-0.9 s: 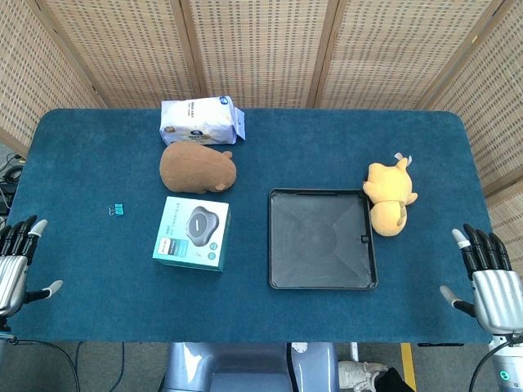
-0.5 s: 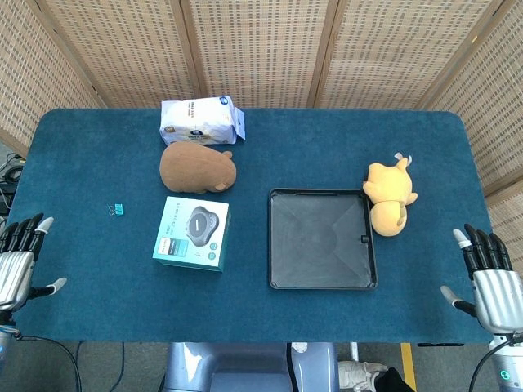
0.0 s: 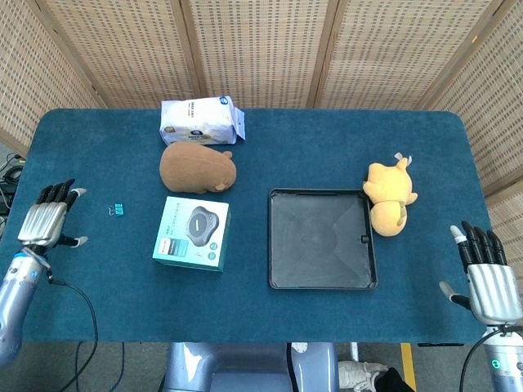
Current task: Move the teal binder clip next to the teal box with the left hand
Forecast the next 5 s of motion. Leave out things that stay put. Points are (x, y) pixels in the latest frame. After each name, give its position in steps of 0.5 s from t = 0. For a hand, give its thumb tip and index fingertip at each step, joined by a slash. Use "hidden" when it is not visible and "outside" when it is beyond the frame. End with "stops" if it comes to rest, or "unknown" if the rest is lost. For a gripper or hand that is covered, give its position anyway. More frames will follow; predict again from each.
teal binder clip: (117, 210) (117, 210) (117, 210) (116, 210) (120, 208) (150, 201) (200, 212) (236, 229) (245, 236) (246, 238) (235, 252)
left robot hand: (86, 238)/(84, 190) (118, 218)/(119, 195) (118, 218)/(119, 199) (117, 218)/(117, 202) (120, 215)/(121, 200) (149, 209)/(152, 191) (197, 221)/(204, 203) (232, 237)/(241, 220) (241, 243)/(251, 227) (243, 245)/(253, 228) (242, 247)/(261, 217)
right robot hand: (441, 283)/(453, 228) (441, 282)/(453, 225) (443, 281)/(456, 225) (446, 281)/(459, 225) (448, 280)/(462, 225) (448, 281)/(462, 225) (452, 279)/(467, 223) (456, 278)/(474, 222) (457, 278)/(475, 221) stops

